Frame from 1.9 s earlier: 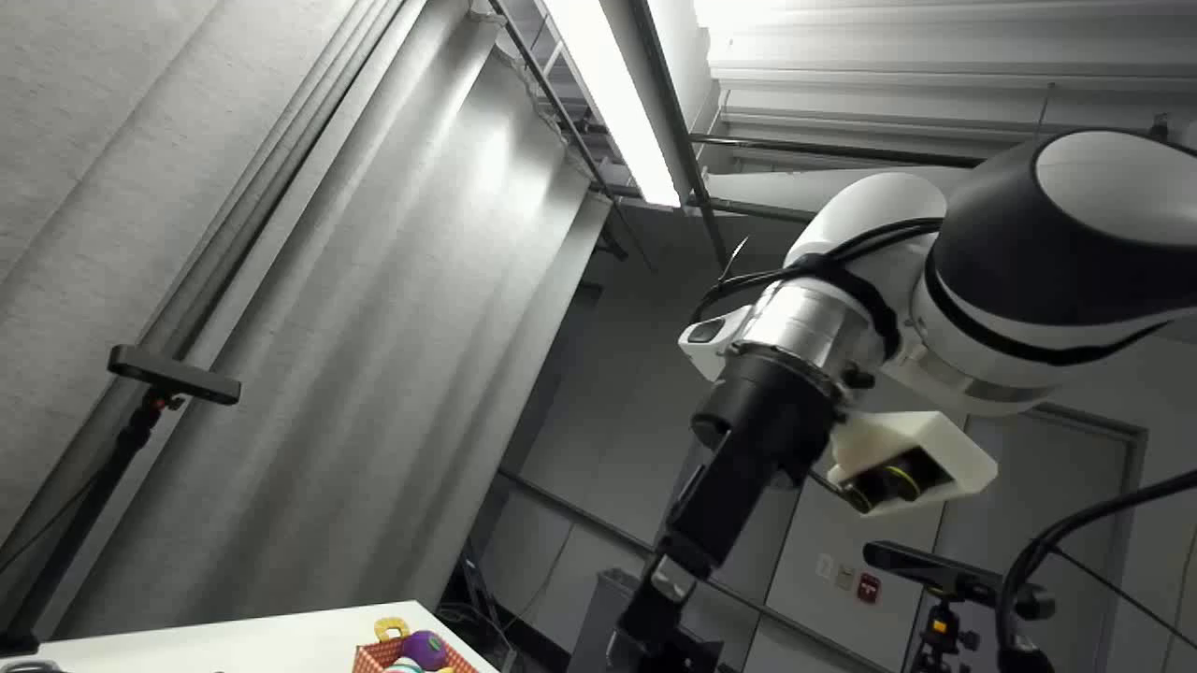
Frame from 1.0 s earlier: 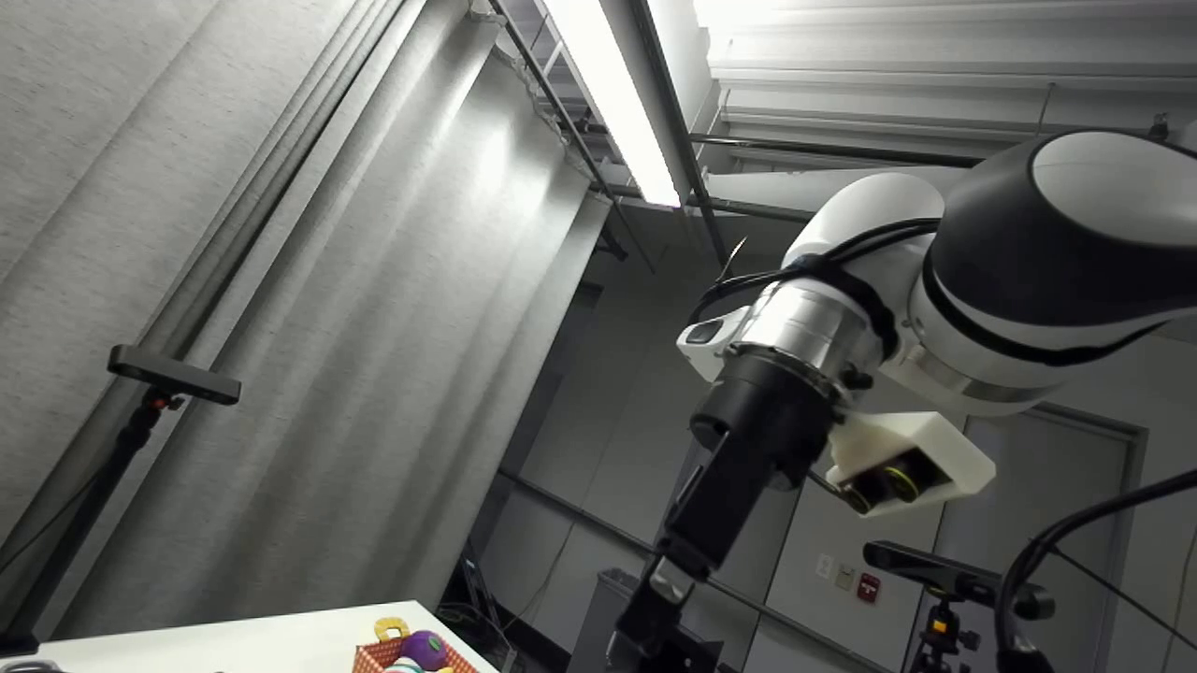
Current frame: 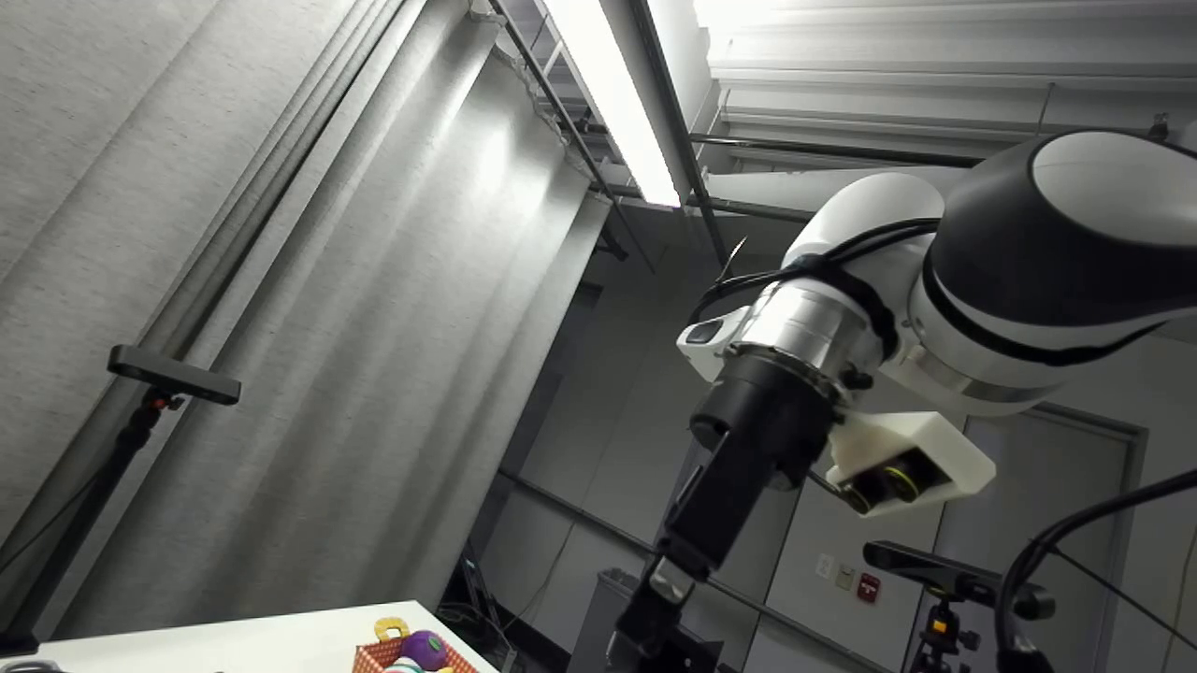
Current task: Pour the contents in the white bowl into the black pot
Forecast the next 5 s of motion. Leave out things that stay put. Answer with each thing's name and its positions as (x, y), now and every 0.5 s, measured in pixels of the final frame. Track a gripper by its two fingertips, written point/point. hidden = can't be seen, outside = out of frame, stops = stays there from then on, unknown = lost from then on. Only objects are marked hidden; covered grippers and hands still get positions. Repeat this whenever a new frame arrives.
gripper: (638, 619)/(632, 637) (638, 619)/(632, 637) (632, 610)/(624, 625) (540, 505)/(501, 489) (494, 494)/(449, 477) (495, 500)/(450, 484) (526, 574)/(480, 573) outside outside outside outside

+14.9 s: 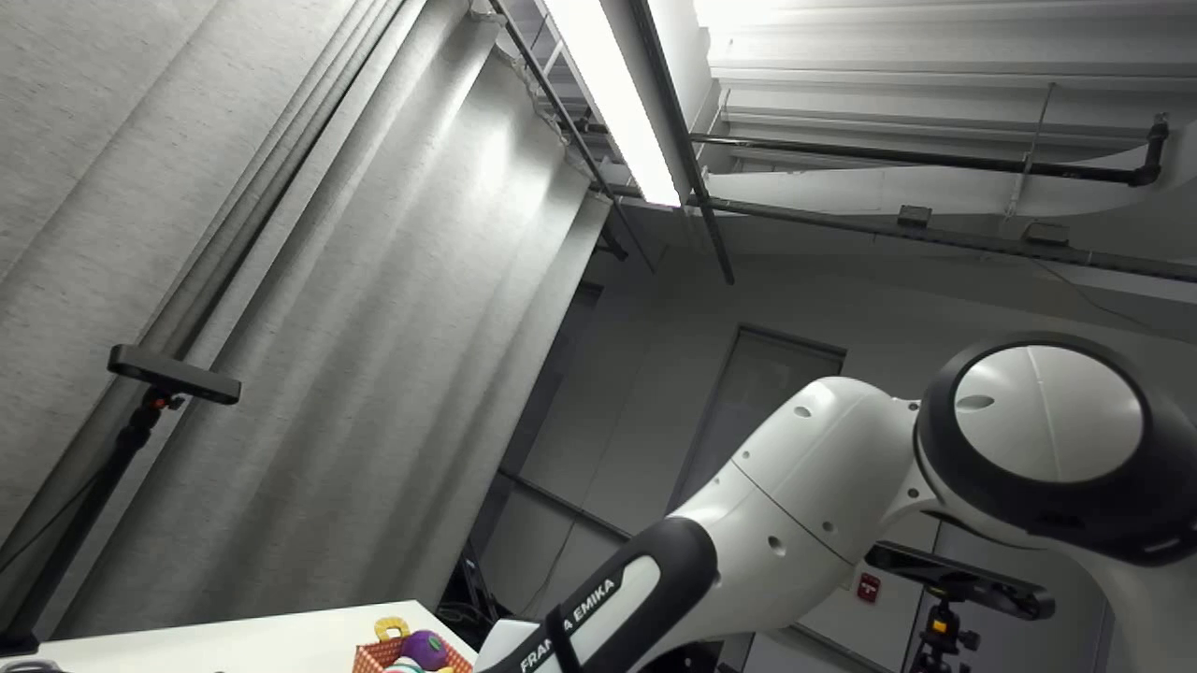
gripper: outside outside outside outside outside outside outside outside outside (396, 670)/outside (387, 652)/outside

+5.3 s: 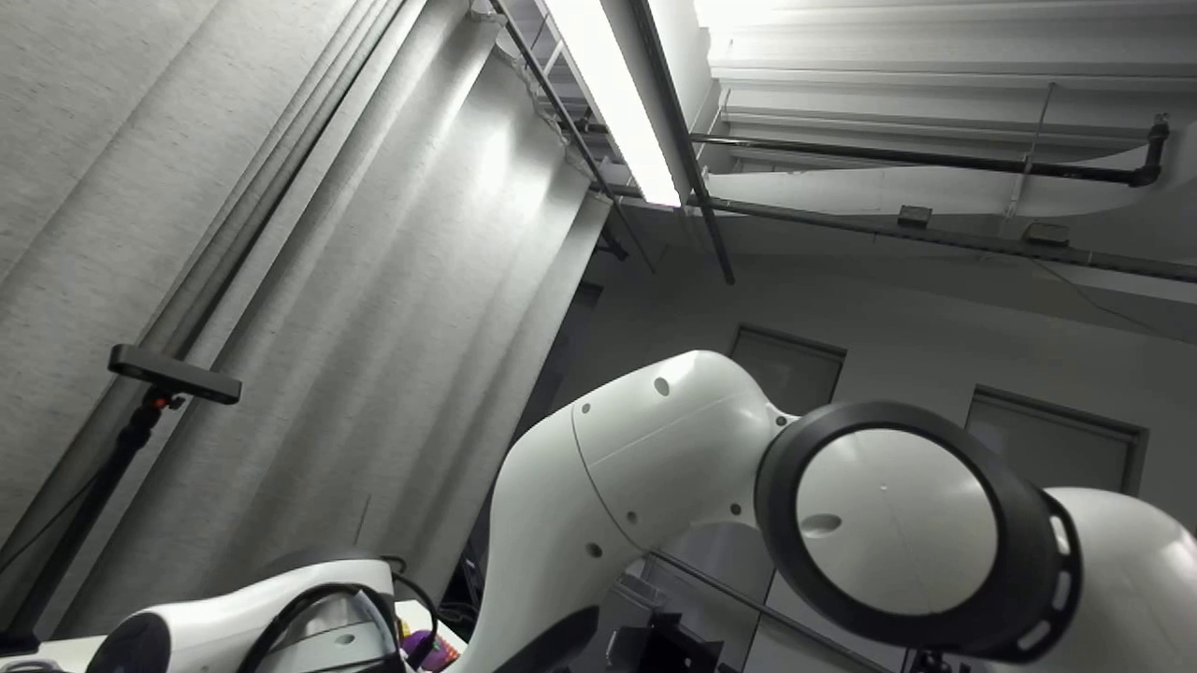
gripper: (394, 651)/outside (404, 650)/outside (416, 646)/(397, 670) (424, 631)/(406, 654) (421, 632)/(402, 655) (411, 671)/outside outside outside outside outside outside

